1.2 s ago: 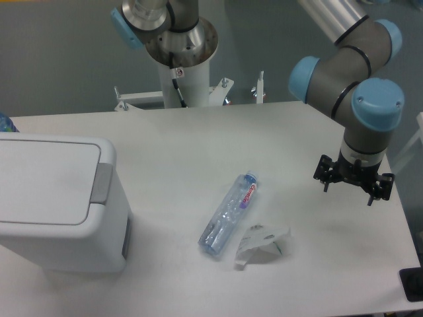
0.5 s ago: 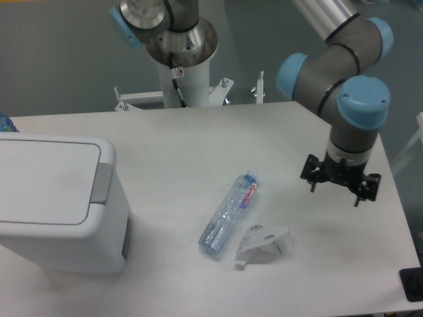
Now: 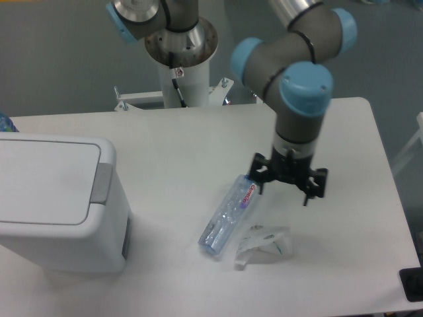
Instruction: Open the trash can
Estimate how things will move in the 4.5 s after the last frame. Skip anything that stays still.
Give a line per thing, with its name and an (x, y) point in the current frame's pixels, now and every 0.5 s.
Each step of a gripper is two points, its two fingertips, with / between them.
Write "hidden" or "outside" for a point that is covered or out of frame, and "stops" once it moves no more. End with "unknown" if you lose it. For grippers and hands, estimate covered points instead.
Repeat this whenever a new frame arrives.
white trash can lid: (44, 182) (44, 182) (44, 182) (44, 182) (44, 182) (44, 182) (1, 125) hidden hidden hidden
gripper: (304, 202)/(264, 192) (249, 191)/(204, 180) (185, 185)/(137, 169) (161, 189)/(113, 173) (157, 196)/(109, 181) (157, 205)/(109, 191) (156, 205)/(108, 191) (197, 216)/(144, 205) (306, 218)/(260, 212) (358, 210)/(316, 199)

